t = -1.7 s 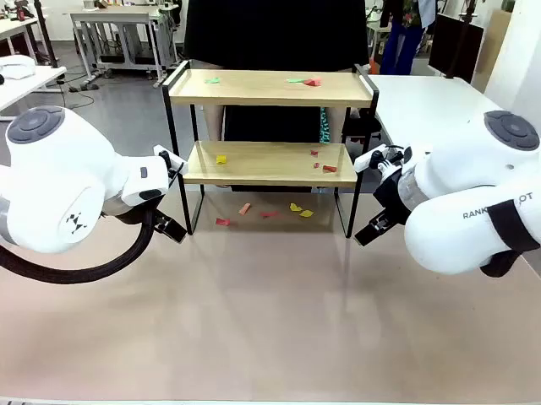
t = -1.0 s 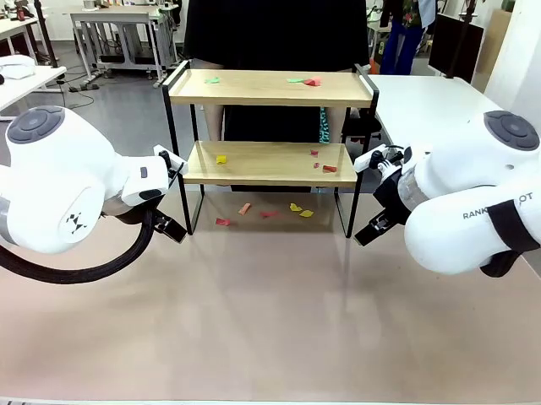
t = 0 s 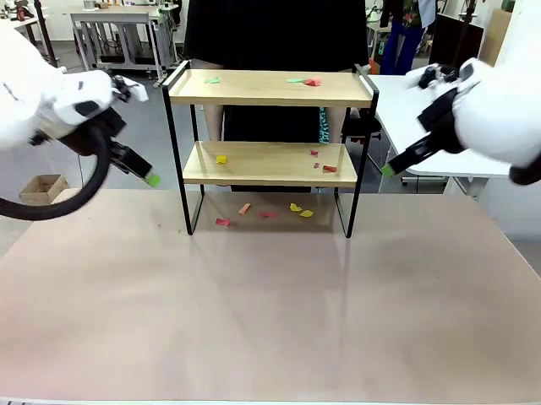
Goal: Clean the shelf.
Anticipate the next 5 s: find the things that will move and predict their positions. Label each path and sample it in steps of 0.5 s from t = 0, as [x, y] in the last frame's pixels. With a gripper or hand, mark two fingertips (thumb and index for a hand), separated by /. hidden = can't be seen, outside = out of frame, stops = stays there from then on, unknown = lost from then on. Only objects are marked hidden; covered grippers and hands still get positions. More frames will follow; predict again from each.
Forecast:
turquoise microfiber duster: [328, 135] [328, 135] [328, 135] [328, 135] [328, 135] [328, 135] [328, 135] [328, 135] [328, 135] [328, 134] [352, 119]
robot's left gripper: [154, 184]/[131, 171] [102, 176]/[99, 164] [98, 182]/[100, 166] [91, 183]/[94, 168] [107, 163]/[110, 153] [104, 158]/[112, 145] [98, 164]/[106, 145] [99, 162]/[106, 142] [94, 155]/[101, 136] stops
robot's right gripper: [413, 158]/[386, 173] [452, 152]/[441, 170] [455, 162]/[450, 183] [456, 162]/[452, 183] [455, 153]/[457, 171] [453, 151]/[458, 167] [457, 154]/[463, 167] [460, 153]/[466, 165] [464, 145]/[471, 156] stops

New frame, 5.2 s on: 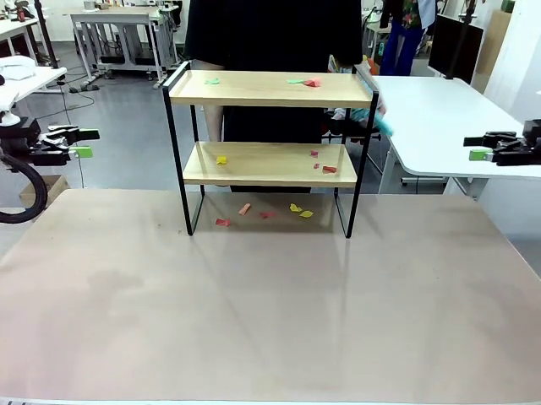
turquoise microfiber duster: [368, 110] [385, 105] [393, 103] [392, 102] [386, 103] stops
human hand on the right: [384, 112]/[374, 124] [409, 115]/[393, 131] [420, 116]/[402, 133] [418, 116]/[400, 133] [410, 116]/[393, 133] stops
robot's right gripper: [465, 144]/[471, 154] [465, 144]/[471, 154] [465, 144]/[471, 154] [469, 141]/[475, 152] [517, 93]/[515, 100] [502, 72]/[479, 76] [462, 92]/[432, 99] [469, 90]/[439, 97] [449, 100]/[418, 105] [433, 120]/[401, 125] [418, 134]/[397, 138]

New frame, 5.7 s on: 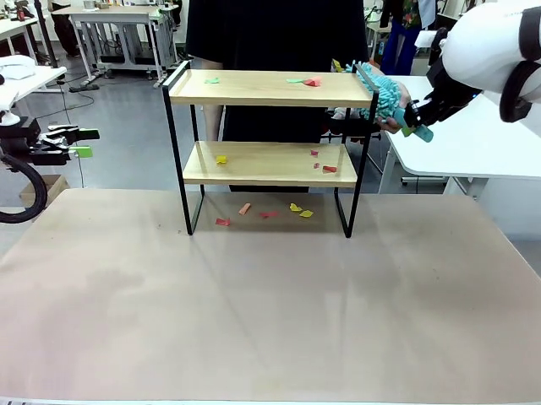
turquoise microfiber duster: [386, 101] [390, 105] [391, 108] [391, 108] [404, 105] [446, 117] [478, 158] [478, 202] [453, 244] [445, 252] [445, 252]
human hand on the right: [409, 113]/[394, 132] [410, 131]/[395, 142] [363, 152]/[356, 163] outside outside outside outside outside outside outside outside
robot's right gripper: [412, 134]/[409, 134] [421, 133]/[416, 134] [422, 135]/[417, 135] [422, 135]/[417, 135] [426, 133]/[421, 134] [502, 130]/[497, 131] outside outside outside outside outside

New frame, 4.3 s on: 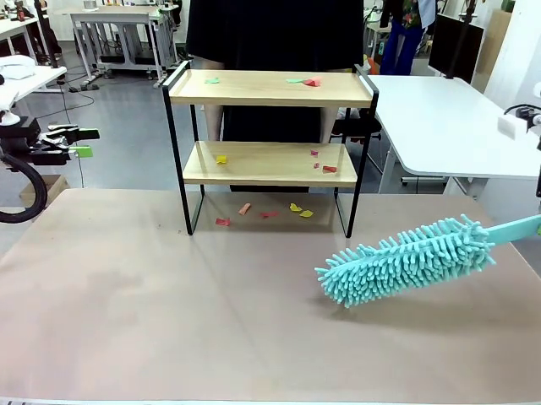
turquoise microfiber duster: [445, 251] [445, 252] [445, 252] [445, 252] [445, 252] [429, 250] [351, 232] [298, 233] [287, 234] [281, 226] [257, 224]
human hand on the right: outside outside outside [277, 195]/[283, 204] [278, 197]/[283, 205] [278, 197]/[283, 205] [285, 142]/[291, 152] outside outside outside outside
robot's right gripper: outside outside outside outside outside [524, 230]/[527, 234] [441, 233]/[441, 237] [370, 254]/[367, 257] [363, 256]/[360, 259] [354, 250]/[351, 253] [317, 256]/[312, 258]

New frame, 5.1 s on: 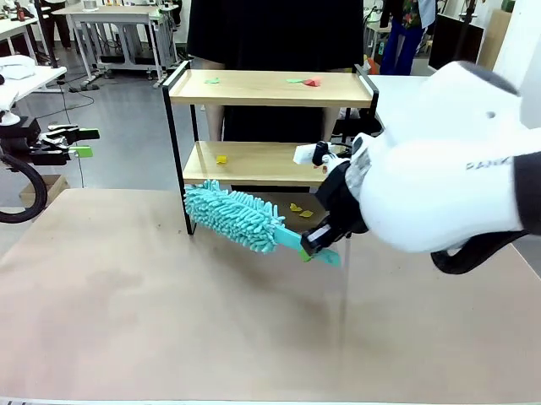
turquoise microfiber duster: [252, 224] [243, 225] [246, 215] [237, 212] [229, 212] [221, 211] [213, 211] [211, 216] [211, 219] [218, 218] [247, 216]
robot's right gripper: [309, 256]/[305, 258] [283, 258]/[277, 260] [269, 245]/[262, 245] [250, 239]/[244, 239] [252, 244]/[246, 244] [239, 237]/[233, 236] [215, 238]/[209, 237] [208, 248]/[202, 247] [206, 255]/[201, 254] [210, 254]/[204, 253] [239, 253]/[234, 252]

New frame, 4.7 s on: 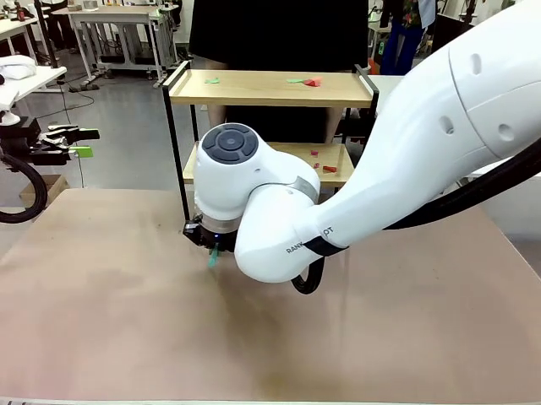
turquoise microfiber duster: [221, 218] [264, 215] [301, 214] [316, 214] [331, 214] [334, 213] [329, 211] [298, 218] [280, 229] [327, 244] [396, 261]
robot's right gripper: [219, 253]/[214, 251] [254, 253]/[249, 251] [300, 249]/[294, 247] [345, 253]/[340, 251] [344, 251]/[338, 249] [342, 243]/[336, 241] [339, 237]/[333, 235] [320, 250]/[314, 249] [336, 255]/[331, 256] [387, 266]/[384, 267] [495, 277]/[492, 278]

